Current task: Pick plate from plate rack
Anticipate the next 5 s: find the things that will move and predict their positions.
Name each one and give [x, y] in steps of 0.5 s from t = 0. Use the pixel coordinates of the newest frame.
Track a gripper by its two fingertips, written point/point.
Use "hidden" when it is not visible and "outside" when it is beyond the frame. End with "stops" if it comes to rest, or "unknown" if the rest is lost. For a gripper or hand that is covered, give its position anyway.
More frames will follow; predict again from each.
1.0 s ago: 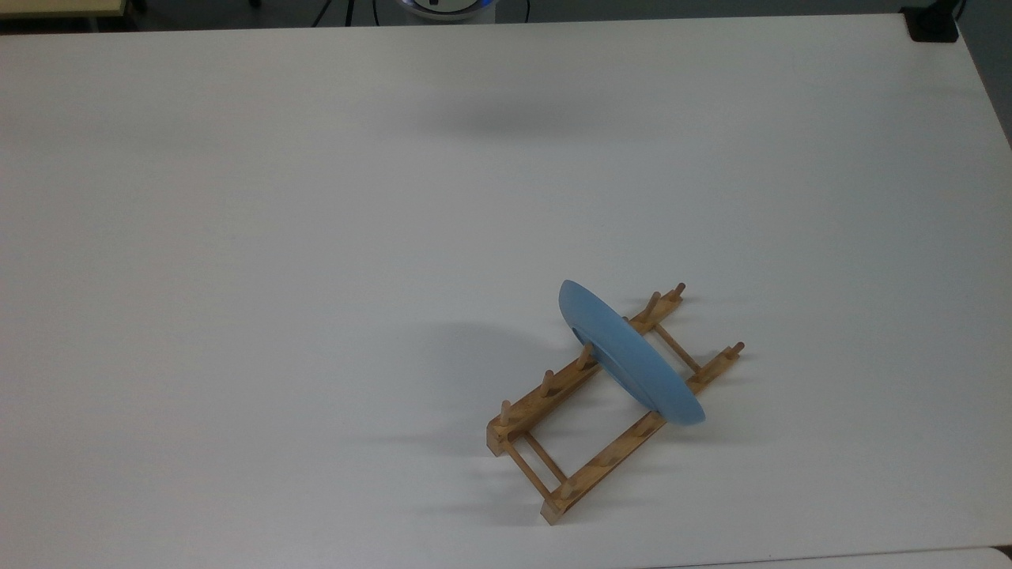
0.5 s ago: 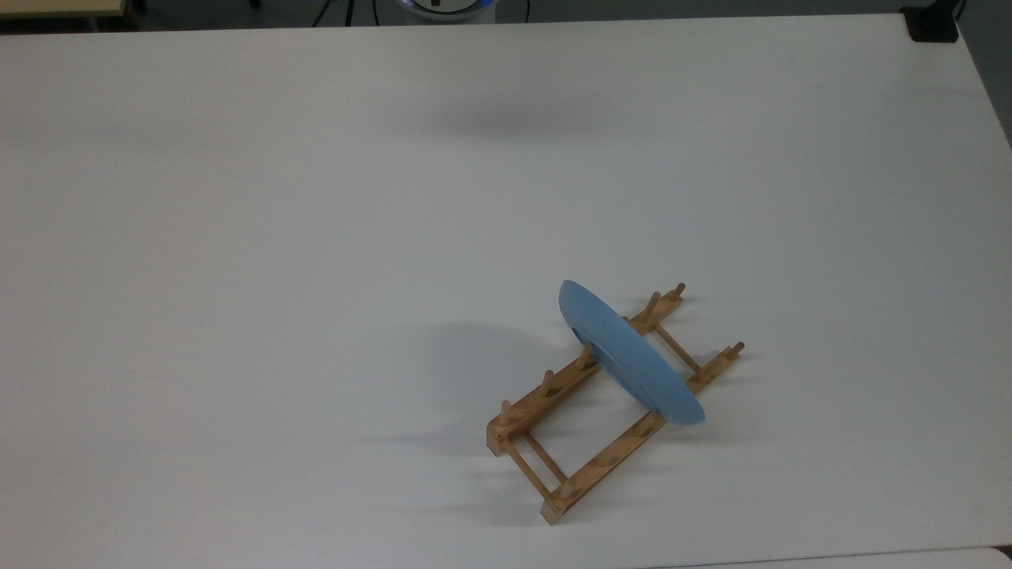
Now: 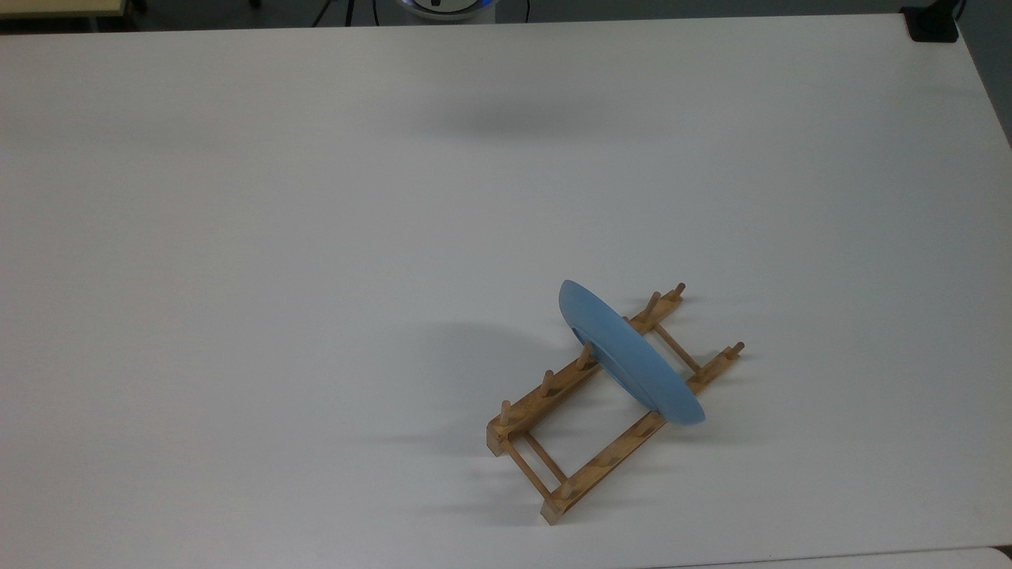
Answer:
blue plate: [631, 352] [631, 352] [631, 352] [631, 352] [631, 352] [631, 353] [634, 355] [651, 373] [623, 336] [552, 243] [462, 117]
gripper: outside/[433, 1] outside/[433, 1] [341, 39]/[434, 25] [415, 149]/[510, 149] [510, 227]/[605, 230] [546, 297]/[632, 309] [581, 319]/[606, 322] [586, 320]/[593, 321] [550, 278]/[558, 280] [478, 172]/[485, 173] [378, 97]/[385, 95]

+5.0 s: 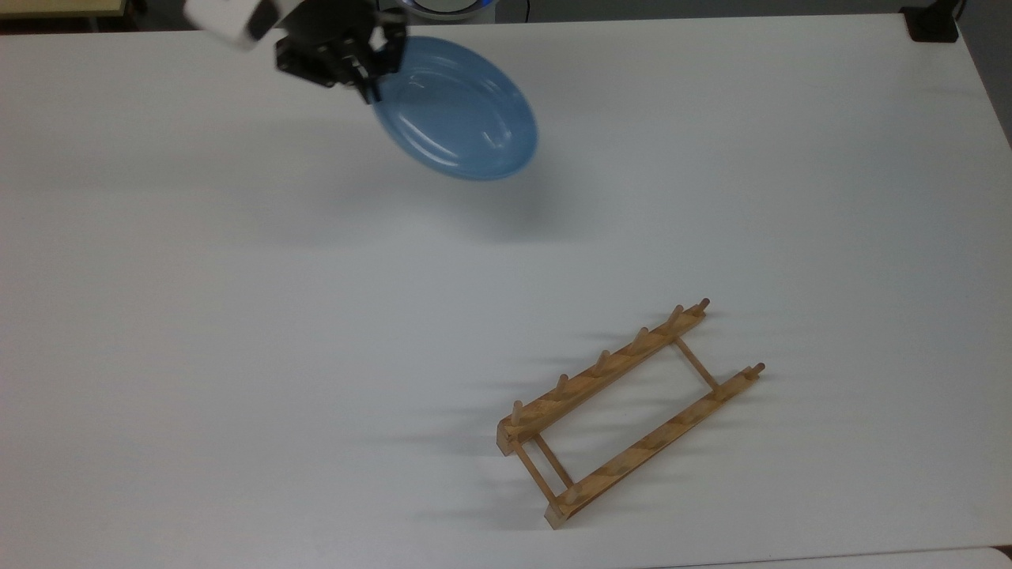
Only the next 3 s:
blue plate: [455, 107] [417, 156] [400, 202] stops
gripper: [372, 98]/[378, 97] [346, 155]/[351, 154] [328, 196]/[333, 195] [302, 199]/[329, 194] [257, 156]/[327, 154] [328, 36]/[405, 48] outside/[381, 10]

